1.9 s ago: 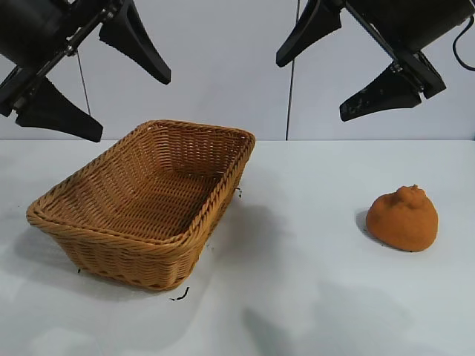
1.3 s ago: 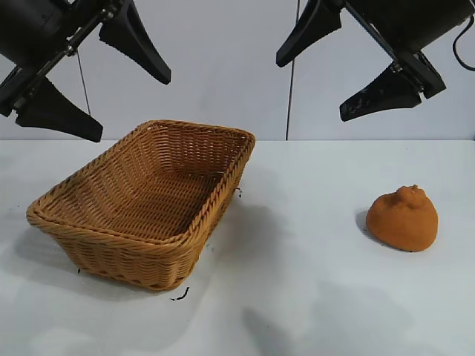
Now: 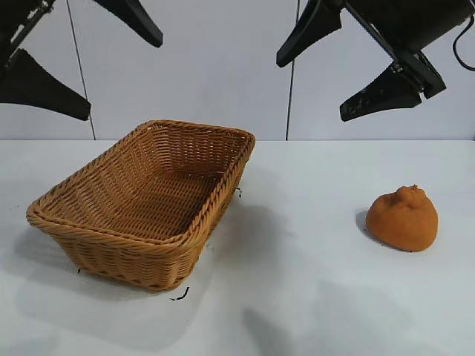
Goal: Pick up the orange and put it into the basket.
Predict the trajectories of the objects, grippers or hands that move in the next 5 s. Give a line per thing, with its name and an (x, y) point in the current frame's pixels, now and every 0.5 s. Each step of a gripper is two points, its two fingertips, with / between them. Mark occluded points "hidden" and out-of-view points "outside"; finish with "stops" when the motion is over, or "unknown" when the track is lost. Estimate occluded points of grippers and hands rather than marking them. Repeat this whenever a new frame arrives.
brown wicker basket: (142, 204) (142, 204) (142, 204) (142, 204) (142, 204) (142, 204) (142, 204) (142, 204) (151, 206) (172, 193) (192, 180)
left gripper: (88, 115)/(160, 43) (45, 174)/(149, 94) (16, 213)/(116, 135) (39, 230)/(121, 155) (56, 260)/(125, 188) (68, 297)/(130, 227) (74, 293)/(126, 235) (98, 276)/(112, 242) (105, 268)/(112, 239) (95, 225)/(108, 212) (86, 182)/(105, 186)

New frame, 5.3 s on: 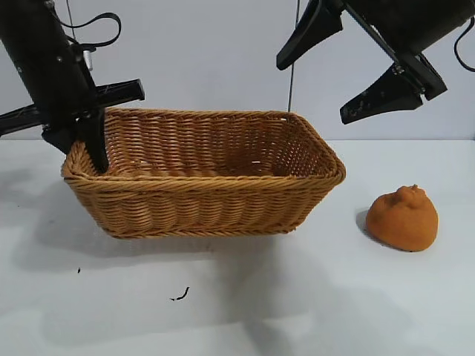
brown wicker basket: (203, 173) (208, 180) (208, 202) (209, 207) stops
left gripper: (80, 157)/(102, 171) (85, 164)/(110, 178) (91, 185)/(114, 199) (88, 199)/(127, 203) (87, 164)/(154, 148) (66, 102)/(133, 88) (18, 90)/(67, 80) outside outside outside outside

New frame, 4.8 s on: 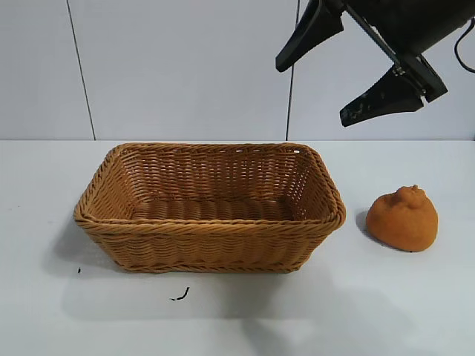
knobby orange: (402, 219) (402, 219) (402, 219) (402, 219) (402, 219) (401, 219) (402, 217) (409, 178) (408, 117) (362, 88) (270, 88)
right gripper: (278, 67)/(342, 120) (279, 69)/(343, 121) (328, 73)/(402, 96) (385, 98)/(463, 98) (395, 163)/(470, 164) (380, 221)/(446, 222) (397, 224)/(432, 211) (405, 186)/(438, 172) (403, 127)/(438, 111) (356, 99)/(394, 80) (265, 101)/(303, 80)

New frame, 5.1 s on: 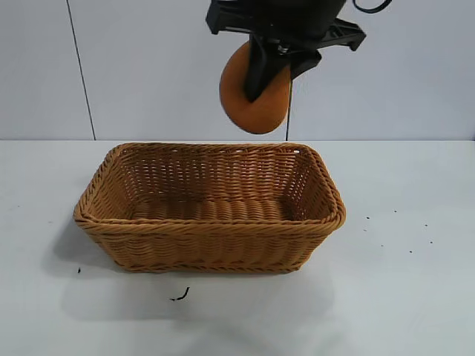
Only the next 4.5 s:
knobby orange: (255, 88) (225, 183) (224, 205) (226, 211) stops
right gripper: (251, 101)/(288, 80) (223, 194)/(252, 176) (214, 212)/(249, 195) (191, 188)/(259, 172) (214, 120)/(281, 105) (283, 111)/(350, 100) (368, 102)/(437, 97) (413, 110)/(474, 107) outside outside

